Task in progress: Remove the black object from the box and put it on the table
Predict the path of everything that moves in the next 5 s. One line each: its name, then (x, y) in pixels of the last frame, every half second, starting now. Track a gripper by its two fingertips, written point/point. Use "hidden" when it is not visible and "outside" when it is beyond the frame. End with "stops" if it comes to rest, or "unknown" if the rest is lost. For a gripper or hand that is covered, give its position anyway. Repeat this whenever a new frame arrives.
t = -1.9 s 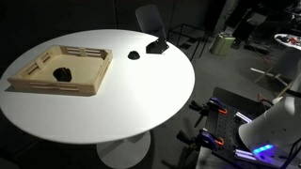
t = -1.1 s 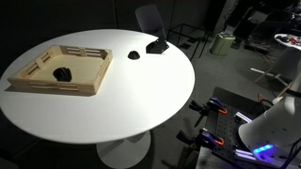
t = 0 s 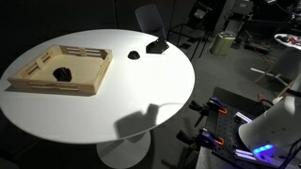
gripper: (191, 20)/(190, 29) (163, 19)/(161, 28) (147, 17)/(144, 25) (146, 17)/(144, 25) (139, 23)/(136, 31) (117, 26)/(113, 35) (97, 30)/(93, 38) (95, 36)/(94, 44) (95, 36)/(94, 44) (91, 42)/(90, 51) (86, 51)/(88, 61)

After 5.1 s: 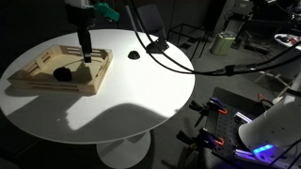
black plastic part: (62, 75) (62, 75) (62, 75) (62, 75) (62, 75) (64, 74) (62, 73) (55, 67) (43, 55) (38, 47) (46, 42)
gripper: (86, 52)/(88, 62) (82, 56)/(87, 67) (73, 61)/(81, 71) (69, 64)/(77, 74) (65, 67)/(73, 78) (68, 72)/(72, 79) (67, 71)/(70, 76) (60, 67)/(63, 72) (48, 53)/(49, 59) (45, 46)/(41, 52) (53, 40)/(46, 46)

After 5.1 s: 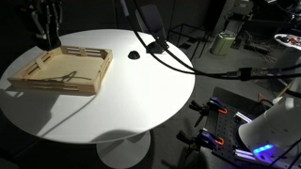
black plastic part: (47, 42) (71, 46) (98, 54) (113, 59) (126, 60) (135, 58) (142, 56) (148, 56) (153, 57) stops
gripper: (55, 40)/(48, 46) (82, 44)/(75, 50) (108, 53)/(102, 58) (118, 59)/(113, 63) (130, 60)/(126, 65) (140, 57)/(137, 61) (146, 54)/(142, 58) (151, 56)/(147, 59) (156, 56)/(152, 59) (159, 55)/(154, 58) (161, 52)/(152, 58)

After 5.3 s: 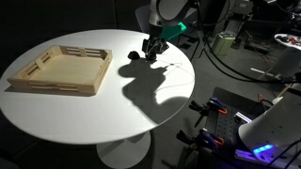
gripper: (158, 51)/(147, 57) (141, 51)/(128, 59) (136, 44)/(120, 53) (139, 38)/(122, 47) (145, 36)/(129, 45) (146, 38)/(129, 48) (155, 38)/(140, 48) (167, 36)/(152, 46) (168, 29)/(151, 36) (175, 27)/(159, 33) (180, 22)/(170, 28)

